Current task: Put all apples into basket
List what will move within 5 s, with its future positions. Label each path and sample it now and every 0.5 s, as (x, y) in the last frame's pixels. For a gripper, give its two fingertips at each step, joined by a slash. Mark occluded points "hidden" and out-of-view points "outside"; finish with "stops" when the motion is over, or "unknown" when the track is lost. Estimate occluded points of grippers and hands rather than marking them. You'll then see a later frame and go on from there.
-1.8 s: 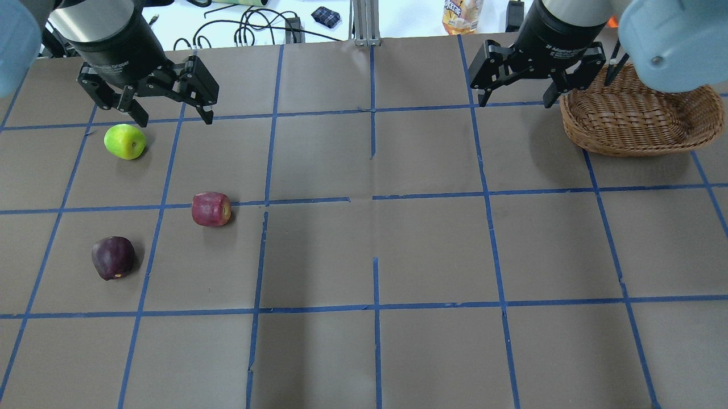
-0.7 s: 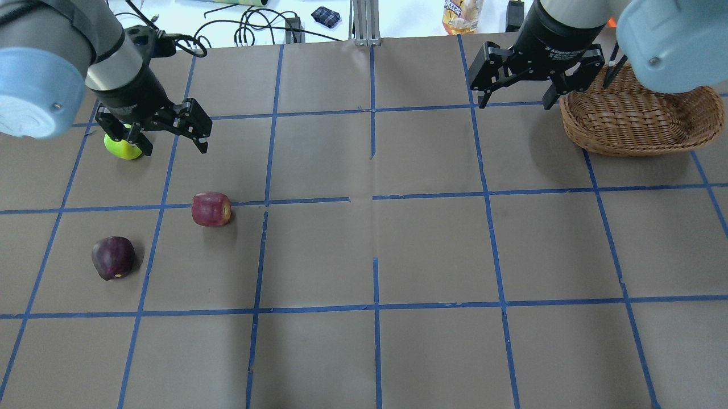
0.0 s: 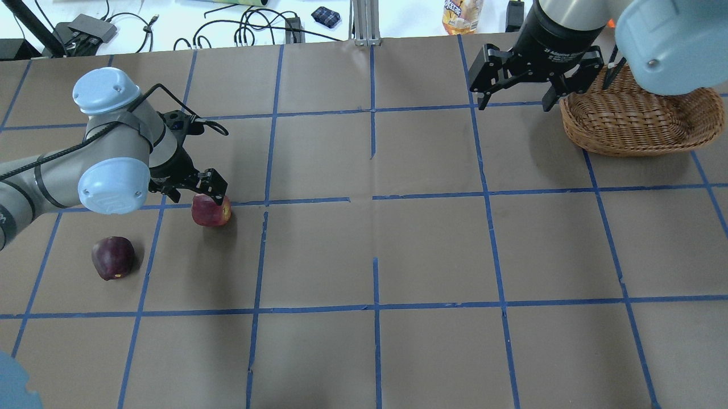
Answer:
red apple: (210, 209) (210, 209) (213, 199) (295, 198) (330, 199) (358, 201) (386, 203) (392, 203) stops
robot's left gripper: (181, 199)/(221, 201) (193, 209)/(230, 210) (202, 198)/(230, 198) (276, 196)/(305, 193) (363, 200)/(393, 196) (370, 194)/(403, 189) (322, 159)/(360, 147) (199, 153)/(241, 151) (104, 193)/(148, 193) (92, 247)/(134, 244) (91, 260)/(130, 258)
robot's right gripper: (482, 105)/(542, 107) (482, 106)/(541, 107) (483, 107)/(542, 108) (483, 108)/(542, 110) (483, 109)/(543, 111) (482, 109)/(541, 111) (481, 114)/(540, 116) (430, 132)/(484, 134) (386, 167)/(434, 166) (377, 195)/(418, 195) (374, 199)/(414, 198)

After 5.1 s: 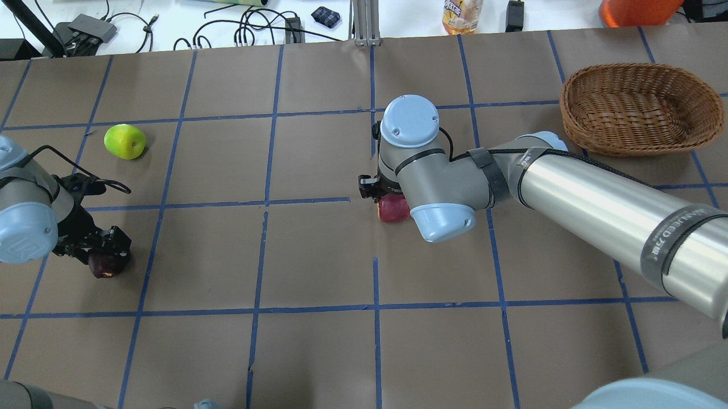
red apple: (394, 204) (410, 176) (499, 111) (616, 109) (631, 104) (631, 114) (630, 124) stops
dark purple apple: (109, 258) (146, 217) (258, 168) (347, 176) (390, 186) (410, 179) (428, 173) (418, 177) (421, 175) (418, 173) (496, 128)
robot's left gripper: (91, 260)/(129, 258) (128, 215)/(159, 217) (244, 168)/(275, 171) (334, 179)/(366, 174) (373, 192)/(404, 182) (346, 166)/(384, 149) (207, 131)/(247, 116) (66, 127)/(109, 126) (53, 130)/(91, 133) (82, 130)/(115, 136) (108, 128)/(137, 137)
robot's right gripper: (375, 199)/(412, 198) (389, 170)/(418, 170) (487, 103)/(519, 106) (607, 104)/(639, 104) (618, 94)/(650, 95) (612, 82)/(656, 83) (524, 89)/(568, 88) (420, 133)/(463, 136) (400, 168)/(439, 171) (400, 172)/(435, 175) (449, 111)/(483, 115)

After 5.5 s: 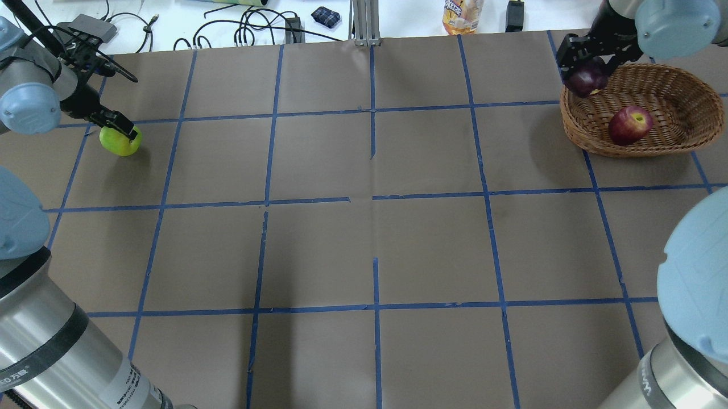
dark purple apple: (587, 76) (613, 99) (596, 120) (596, 120) (596, 120) hidden hidden hidden hidden (596, 120) (596, 120)
green apple: (121, 137) (179, 98) (306, 100) (340, 126) (374, 152) (382, 159) (382, 159) (381, 160) (428, 134) (506, 93) (593, 72)
robot's left gripper: (112, 127)/(134, 135) (164, 86)/(191, 91) (291, 93)/(320, 95) (359, 137)/(389, 138) (358, 149)/(396, 149) (276, 103)/(317, 100) (164, 74)/(217, 76) (178, 102)/(234, 104) (163, 113)/(218, 113) (157, 101)/(212, 99) (166, 103)/(220, 100)
robot's right gripper: (567, 76)/(606, 74) (600, 98)/(636, 94) (604, 102)/(647, 97) (520, 112)/(560, 108) (453, 129)/(495, 128) (418, 137)/(459, 136) (372, 149)/(411, 149) (363, 159)/(400, 160) (372, 143)/(401, 144) (463, 91)/(493, 89) (585, 74)/(611, 63)

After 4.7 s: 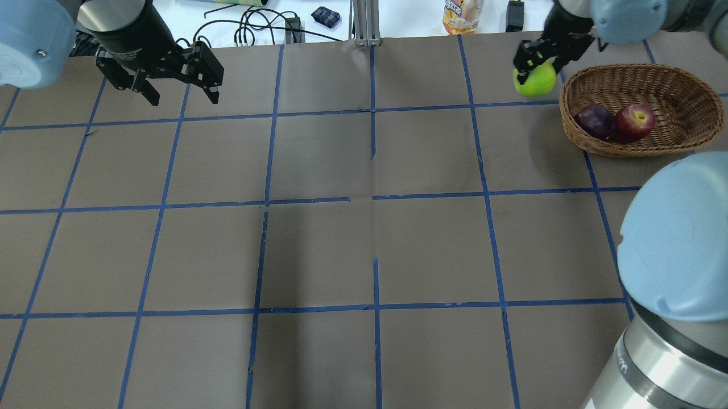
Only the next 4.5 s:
green apple: (535, 77) (627, 69) (668, 86) (674, 102) (670, 106) stops
robot's left gripper: (160, 101)/(214, 99) (167, 105)/(221, 102) (172, 109)/(225, 106) (175, 108)/(228, 105) (173, 106)/(225, 103) (171, 99)/(224, 96) stops
robot's right gripper: (517, 81)/(545, 76) (620, 75)/(645, 62) (666, 97)/(692, 84) (664, 103)/(697, 88) (628, 76)/(666, 63) (523, 70)/(574, 72) (492, 83)/(550, 91) (498, 97)/(559, 102) (500, 100)/(561, 104) (506, 90)/(567, 89)

